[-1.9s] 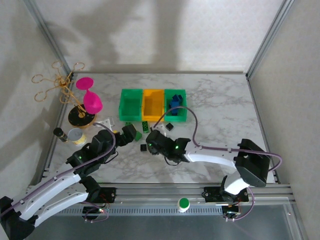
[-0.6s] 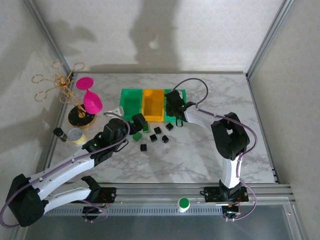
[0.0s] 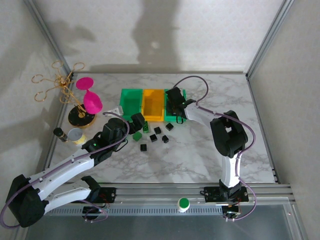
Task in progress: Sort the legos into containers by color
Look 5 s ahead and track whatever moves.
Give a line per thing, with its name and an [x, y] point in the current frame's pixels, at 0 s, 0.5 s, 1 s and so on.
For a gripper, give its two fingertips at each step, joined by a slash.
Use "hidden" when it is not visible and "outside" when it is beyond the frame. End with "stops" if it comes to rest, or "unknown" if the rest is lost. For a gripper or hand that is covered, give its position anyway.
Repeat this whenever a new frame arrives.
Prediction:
black lego brick: [165, 139] [165, 139] hidden hidden hidden hidden hidden hidden hidden [151, 109] [151, 109]
robot's left gripper: [125, 120]/[140, 114] [125, 120]/[140, 115] [125, 128]/[140, 124] [123, 131]/[138, 126] [123, 131]/[138, 127] [121, 129]/[137, 125] [119, 126]/[135, 122] [118, 123]/[134, 119] [117, 123]/[134, 119] [119, 123]/[135, 119] [124, 128]/[139, 125]
robot's right gripper: [170, 107]/[177, 107] [167, 113]/[177, 112] [164, 138]/[172, 135] [162, 139]/[168, 137] [162, 138]/[166, 136] [153, 119]/[158, 118] [151, 109]/[155, 108] [149, 108]/[153, 107] [148, 107]/[153, 106] [150, 102]/[155, 100] [164, 118]/[170, 117]

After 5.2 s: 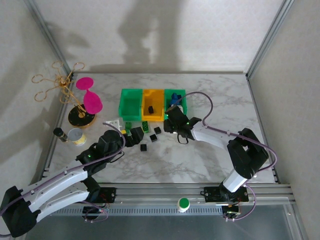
robot's left gripper: [125, 131]/[140, 128] [126, 132]/[140, 129] [125, 132]/[140, 128] [125, 132]/[140, 129] [124, 132]/[140, 128] [123, 127]/[139, 124] [119, 123]/[135, 118] [118, 121]/[133, 116] [118, 121]/[133, 116] [119, 121]/[134, 116] [120, 127]/[135, 123]
robot's right gripper: [167, 125]/[175, 125] [166, 129]/[176, 128] [165, 126]/[173, 125] [166, 125]/[173, 124] [167, 126]/[173, 125] [164, 120]/[170, 119] [149, 104]/[154, 103] [148, 102]/[153, 101] [147, 101]/[154, 100] [149, 97]/[157, 95] [155, 124]/[164, 123]

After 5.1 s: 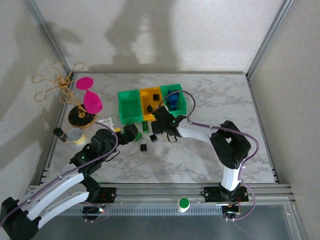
robot's left gripper: [120, 128]/[134, 124] [118, 131]/[132, 127] [119, 132]/[133, 128] [117, 131]/[132, 127] [118, 132]/[133, 128] [117, 129]/[132, 125] [116, 126]/[132, 121] [116, 125]/[132, 120] [116, 125]/[131, 120] [117, 125]/[132, 121] [118, 134]/[133, 132]
robot's right gripper: [155, 127]/[165, 125] [151, 126]/[162, 124] [152, 127]/[161, 126] [153, 128]/[161, 127] [155, 130]/[160, 129] [155, 125]/[159, 124] [149, 107]/[154, 106] [149, 103]/[154, 102] [148, 102]/[154, 101] [152, 107]/[160, 106] [152, 138]/[162, 134]

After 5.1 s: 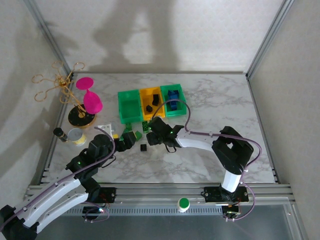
robot's left gripper: [118, 135]/[133, 132] [116, 136]/[131, 133] [116, 136]/[131, 133] [116, 134]/[131, 131] [116, 129]/[132, 126] [114, 129]/[130, 125] [113, 129]/[129, 125] [113, 129]/[129, 125] [116, 128]/[132, 124] stops
robot's right gripper: [151, 138]/[162, 134] [151, 139]/[159, 136] [152, 137]/[157, 135] [151, 130]/[157, 129] [148, 124]/[156, 122] [149, 137]/[159, 133] [149, 133]/[155, 130] [151, 130]/[156, 127] [148, 107]/[153, 106] [149, 103]/[154, 102] [148, 102]/[155, 100]

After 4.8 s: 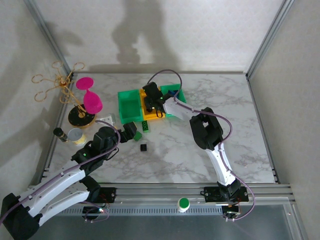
black lego brick: [143, 148] [143, 148] hidden hidden hidden hidden hidden hidden hidden hidden [153, 104]
robot's left gripper: [116, 127]/[132, 123] [116, 125]/[132, 121] [116, 128]/[132, 124] [111, 135]/[126, 130] [107, 137]/[122, 130] [107, 137]/[122, 131] [110, 135]/[124, 129] [111, 133]/[126, 126] [111, 132]/[126, 126] [112, 132]/[127, 126] [116, 131]/[133, 126]
robot's right gripper: [149, 101]/[155, 100] [150, 102]/[157, 100] [150, 118]/[158, 116] [144, 144]/[154, 140] [139, 148]/[148, 144] [143, 146]/[147, 144] [148, 128]/[153, 127] [147, 106]/[152, 105] [149, 103]/[155, 102] [148, 99]/[155, 98] [154, 101]/[163, 100]

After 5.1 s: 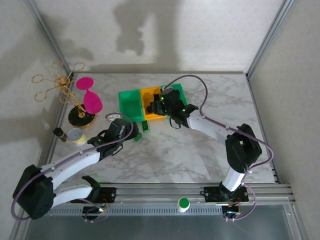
robot's left gripper: [117, 130]/[133, 125] [116, 131]/[129, 128] [119, 136]/[127, 134] [122, 136]/[126, 135] [127, 123]/[131, 123] [133, 110]/[137, 109] [131, 109]/[137, 107] [131, 105]/[136, 103] [131, 119]/[137, 118] [133, 132]/[142, 132] [135, 135]/[143, 135]
robot's right gripper: [156, 106]/[165, 105] [156, 118]/[168, 117] [156, 119]/[170, 118] [155, 119]/[170, 118] [157, 117]/[173, 117] [158, 114]/[175, 115] [160, 114]/[177, 114] [160, 114]/[177, 115] [163, 118]/[179, 119] [164, 120]/[181, 120] [165, 120]/[181, 121]

